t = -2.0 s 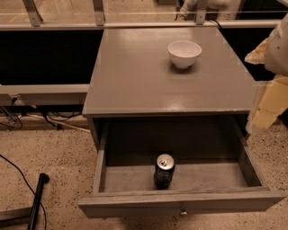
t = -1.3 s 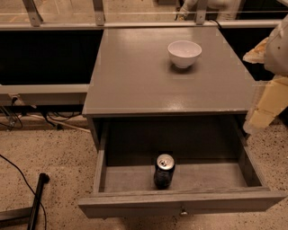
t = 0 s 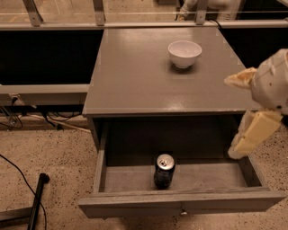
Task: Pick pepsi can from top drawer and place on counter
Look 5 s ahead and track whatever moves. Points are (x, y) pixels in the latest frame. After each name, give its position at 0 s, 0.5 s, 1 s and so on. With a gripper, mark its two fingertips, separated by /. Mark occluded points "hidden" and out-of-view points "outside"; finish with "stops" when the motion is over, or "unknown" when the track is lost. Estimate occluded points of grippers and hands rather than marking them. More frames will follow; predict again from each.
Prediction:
blue pepsi can: (164, 172) (164, 172) (164, 172) (164, 172) (164, 172) (163, 170) (161, 165) (121, 171) (129, 176) (126, 176) (129, 177)
robot gripper: (225, 81)/(232, 155) (212, 112)/(209, 183) (203, 124)/(197, 192) (197, 127)/(190, 193) (184, 130)/(180, 192) (175, 139)/(170, 177) (167, 149)/(165, 167) (165, 152)/(165, 173) (168, 141)/(165, 187) (167, 134)/(166, 190) (163, 127)/(164, 182)

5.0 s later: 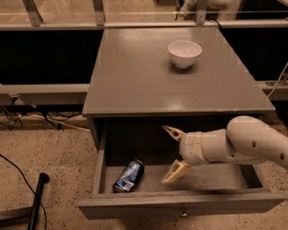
blue pepsi can: (129, 177) (128, 176) (126, 176) (126, 176) (127, 176) (127, 177) (126, 177) (131, 178) (133, 179) (135, 179) (136, 179)
robot gripper: (163, 127)/(164, 182) (153, 123)/(159, 179) (148, 127)/(160, 181) (129, 139)/(157, 186) (117, 152)/(157, 188) (110, 164)/(157, 189) (107, 172)/(157, 190) (117, 180)/(148, 189) (121, 183)/(144, 189) (122, 183)/(146, 188) (124, 181)/(148, 186)

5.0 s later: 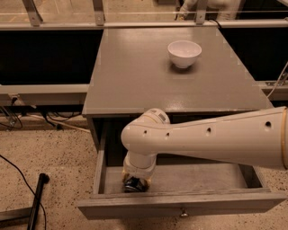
blue pepsi can: (136, 179) (135, 171) (135, 156) (135, 139) (136, 133) (137, 128) (140, 122) (155, 121) (167, 117) (156, 101) (136, 101)
robot gripper: (124, 181)/(148, 186) (122, 172)/(146, 179) (121, 155)/(145, 164) (120, 138)/(146, 147) (122, 132)/(148, 139) (123, 126)/(149, 134) (126, 118)/(153, 127) (139, 116)/(172, 126) (149, 113)/(184, 123) (139, 97)/(173, 104) (120, 97)/(150, 105)

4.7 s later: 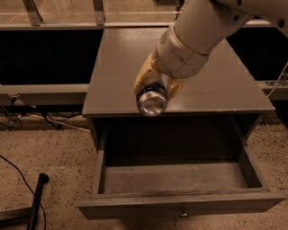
blue pepsi can: (152, 95) (127, 104) (120, 107) (120, 106) (121, 102) (121, 98) (123, 94) (127, 86) (132, 80) (134, 78) (136, 78)
robot gripper: (136, 92)/(169, 98) (113, 100)/(141, 108) (106, 104)/(132, 112) (107, 103)/(133, 111) (108, 99)/(133, 107) (109, 96)/(133, 104) (111, 92)/(134, 100) (116, 85)/(138, 92) (117, 78)/(146, 86) (112, 73)/(153, 83) (104, 66)/(158, 78)

